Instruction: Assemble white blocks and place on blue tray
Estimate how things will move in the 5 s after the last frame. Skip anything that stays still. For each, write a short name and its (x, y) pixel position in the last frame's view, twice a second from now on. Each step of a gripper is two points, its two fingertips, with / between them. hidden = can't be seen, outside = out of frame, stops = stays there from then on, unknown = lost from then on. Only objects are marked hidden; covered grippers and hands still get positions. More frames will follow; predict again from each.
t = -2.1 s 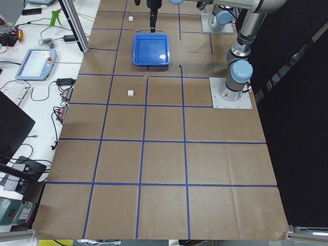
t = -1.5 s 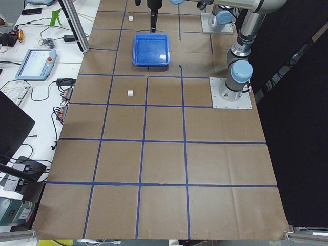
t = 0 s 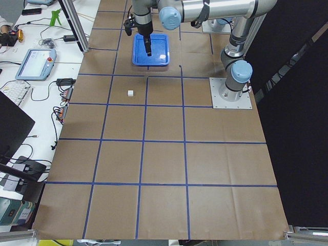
white block: (131, 93) (131, 93) (131, 93) (131, 93) (131, 93) (131, 93) (131, 91) (136, 74) (143, 56) (148, 50) (151, 51)
white block: (131, 19) hidden hidden (131, 19) (131, 19) (131, 19) (131, 19) (131, 19) (131, 19) (130, 17) (129, 12)
robot's left gripper: (150, 56)/(149, 46) (137, 74)/(137, 63) (133, 86)/(134, 75) (131, 94)/(132, 83) (131, 98)/(132, 88) (129, 96)/(130, 90) (129, 93)/(130, 90) (129, 72)/(132, 69) (141, 54)/(145, 53) (150, 48)/(154, 48) (152, 51)/(157, 51)
robot's right gripper: outside outside outside outside outside (136, 8)/(126, 7) (136, 15)/(126, 14) (137, 19)/(127, 18) (136, 21)/(128, 20) (134, 21)/(130, 21) (132, 18)/(128, 17)

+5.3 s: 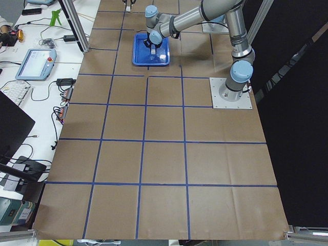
white block: (128, 9) (134, 5) (139, 5) (142, 13) (145, 24) (150, 36) (153, 44) (154, 47) stops
robot's left gripper: (151, 52)/(156, 52) (149, 51)/(158, 51) (148, 43)/(161, 41) (155, 34)/(169, 30) (158, 32)/(169, 25) (157, 33)/(160, 23) (157, 37)/(157, 27) stops
robot's right gripper: (131, 11)/(127, 11) (136, 5)/(132, 5) (144, 8)/(140, 7) (146, 17)/(142, 17) (148, 32)/(144, 32) (153, 43)/(149, 42) (156, 47)/(152, 47) (157, 50)/(153, 49) stops

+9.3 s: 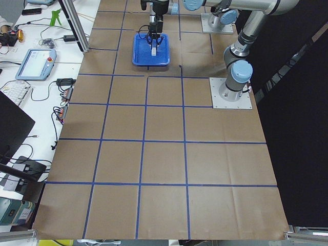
robot's right gripper: (157, 52)/(152, 51) (157, 52)/(152, 51) (157, 51)/(151, 51) (158, 51)/(150, 50) (158, 44)/(147, 43) (157, 33)/(147, 30) (152, 22)/(145, 17) (149, 9)/(146, 3) outside outside outside

